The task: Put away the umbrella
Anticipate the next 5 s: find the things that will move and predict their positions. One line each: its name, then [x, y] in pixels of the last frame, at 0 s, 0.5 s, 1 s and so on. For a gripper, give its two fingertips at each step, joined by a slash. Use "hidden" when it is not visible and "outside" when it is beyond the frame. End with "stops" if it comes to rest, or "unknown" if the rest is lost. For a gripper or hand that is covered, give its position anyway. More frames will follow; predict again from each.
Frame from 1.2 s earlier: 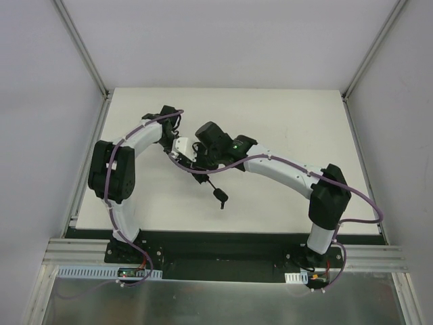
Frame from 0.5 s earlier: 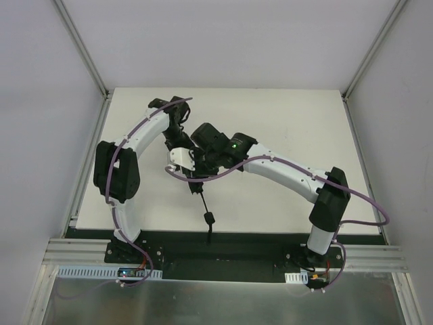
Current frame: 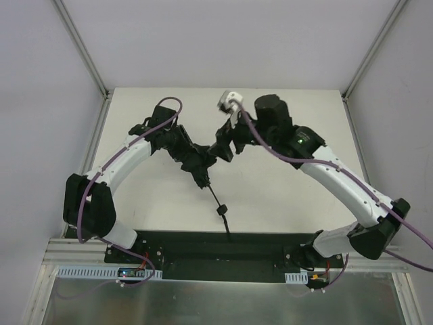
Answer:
black folding umbrella: [200, 169] [211, 150] [211, 147] [209, 166] [212, 176] [222, 168] [221, 156] [243, 131] [292, 108] [305, 105] [305, 106]
robot's left gripper: [194, 156]/[200, 152] [212, 138]/[216, 135] [212, 132]/[217, 131] [208, 149]/[214, 152] [214, 161]/[220, 164] [229, 152]/[233, 152] [226, 138]/[232, 135] [177, 132]/[190, 122] [180, 147]/[194, 140] [183, 145]/[197, 138] [183, 145]/[195, 136]
robot's right gripper: [208, 151]/[218, 133] [222, 174]/[234, 170] [239, 149]/[254, 149] [259, 158]/[275, 160] [243, 183]/[256, 181] [224, 172]/[230, 168] [215, 160]/[218, 160] [236, 133]/[240, 137] [295, 101]/[298, 107] [304, 103]/[314, 119] [309, 137]/[329, 150]

